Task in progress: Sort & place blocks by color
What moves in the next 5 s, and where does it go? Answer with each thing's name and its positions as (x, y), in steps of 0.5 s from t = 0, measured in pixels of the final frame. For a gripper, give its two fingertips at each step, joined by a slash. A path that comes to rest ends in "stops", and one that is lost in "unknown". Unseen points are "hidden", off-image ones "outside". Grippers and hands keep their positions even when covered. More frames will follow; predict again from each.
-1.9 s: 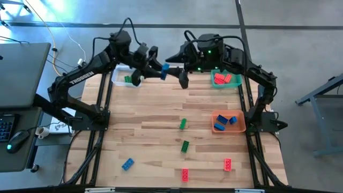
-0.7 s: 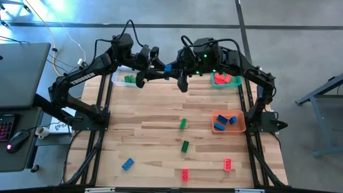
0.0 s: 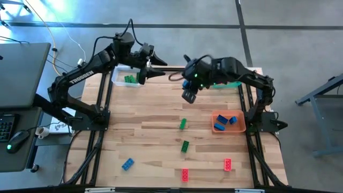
blue brick: (186, 85) hidden hidden (224, 121) stops
robot's left gripper: (167, 65)/(166, 74) (164, 69)/(163, 76) (163, 72)/(162, 79) (163, 72)/(161, 80) (162, 73)/(162, 80) (156, 75)/(158, 83) (145, 79)/(150, 86) (142, 88)/(148, 94) (143, 91)/(149, 97) stops
robot's right gripper: (184, 88)/(186, 84) (196, 106)/(198, 102) (211, 116)/(213, 113) (218, 119)/(221, 117) (218, 120)/(222, 118) (216, 121)/(223, 117) (199, 112)/(204, 106) (191, 115)/(189, 106) (187, 121)/(183, 114) (186, 124)/(180, 118) (187, 125)/(181, 120)

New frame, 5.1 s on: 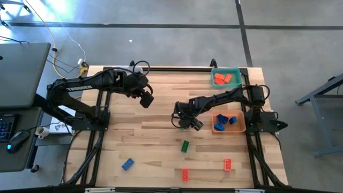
green brick: (183, 124) hidden (172, 106) (170, 94) (168, 79) (167, 70) (165, 68) (164, 67) hidden hidden hidden
robot's left gripper: (145, 91)/(151, 97) (144, 89)/(150, 95) (146, 81)/(150, 89) (153, 73)/(155, 81) (157, 70)/(158, 79) (163, 65)/(161, 75) (164, 64)/(162, 74) (164, 64)/(163, 68) (163, 66)/(162, 69) (150, 66)/(150, 69) (138, 62)/(140, 64)
robot's right gripper: (187, 125)/(182, 120) (184, 120)/(182, 118) (176, 107)/(175, 105) (173, 96)/(172, 94) (168, 80)/(168, 78) (169, 73)/(169, 70) (166, 69)/(166, 67) (165, 69)/(165, 66) (166, 72)/(167, 65) (167, 75)/(169, 67) (166, 82)/(168, 74)

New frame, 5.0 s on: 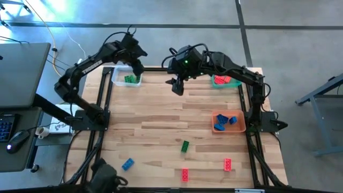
robot's left gripper: (138, 62)/(140, 64) (133, 68)/(135, 69) (131, 69)/(132, 71) (128, 69)/(130, 72) (125, 70)/(129, 75) (133, 70)/(137, 75) (138, 78)/(141, 83) (141, 88)/(144, 93) (142, 91)/(145, 96) stops
robot's right gripper: (166, 82)/(168, 74) (168, 84)/(170, 76) (177, 96)/(180, 88) (177, 103)/(180, 96) (183, 109)/(186, 102) (186, 124)/(189, 115) (191, 139)/(193, 130) (200, 151)/(204, 142) (213, 156)/(220, 150) (222, 157)/(231, 155) (225, 163)/(233, 161)

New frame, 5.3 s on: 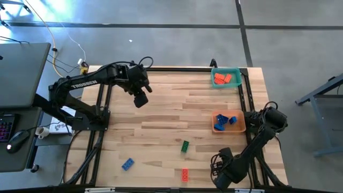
robot's left gripper: (142, 92)/(145, 98) (142, 92)/(145, 98) (142, 92)/(145, 98) (142, 92)/(145, 98) (143, 92)/(145, 98) (144, 92)/(145, 98) (145, 91)/(146, 97) (144, 90)/(146, 96) (140, 89)/(144, 96) (141, 96)/(144, 103) (138, 110)/(141, 117)
robot's right gripper: (223, 166)/(231, 164) (225, 168)/(233, 166) (224, 169)/(231, 167) (221, 167)/(225, 166) (215, 142)/(219, 141) (215, 108)/(219, 107) (221, 87)/(225, 86) (223, 72)/(226, 70) (223, 71)/(226, 69) (222, 75)/(225, 74) (222, 78)/(225, 76)

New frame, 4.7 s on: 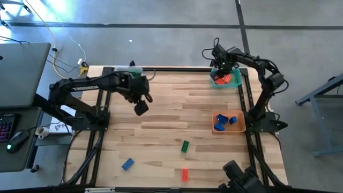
blue brick: (128, 164) (128, 164) (128, 164) hidden hidden hidden hidden hidden hidden hidden (159, 116)
robot's left gripper: (141, 99)/(144, 106) (135, 117)/(139, 123) (128, 135)/(132, 141) (122, 157)/(127, 163) (123, 162)/(129, 167) (124, 162)/(130, 167) (123, 164)/(129, 170) (126, 165)/(128, 168) (134, 158)/(136, 161) (145, 138)/(147, 141) (155, 118)/(156, 121)
robot's right gripper: (221, 78)/(224, 76) (221, 78)/(225, 75) (220, 78)/(225, 74) (219, 76)/(224, 72) (218, 70)/(224, 67) (217, 71)/(223, 68) (217, 71)/(223, 67) (217, 70)/(222, 67) (214, 67)/(219, 64) (210, 70)/(214, 66) (206, 73)/(210, 69)

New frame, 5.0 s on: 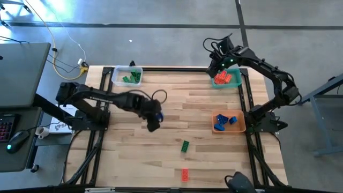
blue brick: (159, 116) (163, 103) (165, 100) (168, 97) (170, 93) (173, 91) (175, 89) (176, 88) (181, 92) (189, 99) hidden
robot's left gripper: (155, 118)/(156, 121) (160, 104)/(161, 108) (160, 99)/(160, 103) (165, 97)/(164, 100) (170, 95)/(169, 98) (174, 92)/(173, 95) (176, 91)/(175, 94) (176, 90)/(175, 94) (176, 90)/(175, 96) (171, 87)/(172, 94) (170, 88)/(171, 95)
robot's right gripper: (206, 73)/(210, 69) (201, 76)/(205, 72) (189, 81)/(193, 77) (178, 87)/(180, 82) (171, 88)/(173, 80) (171, 90)/(172, 82) (171, 90)/(172, 83) (171, 90)/(171, 87) (172, 91)/(173, 88) (182, 101)/(184, 98) (195, 110)/(197, 107)

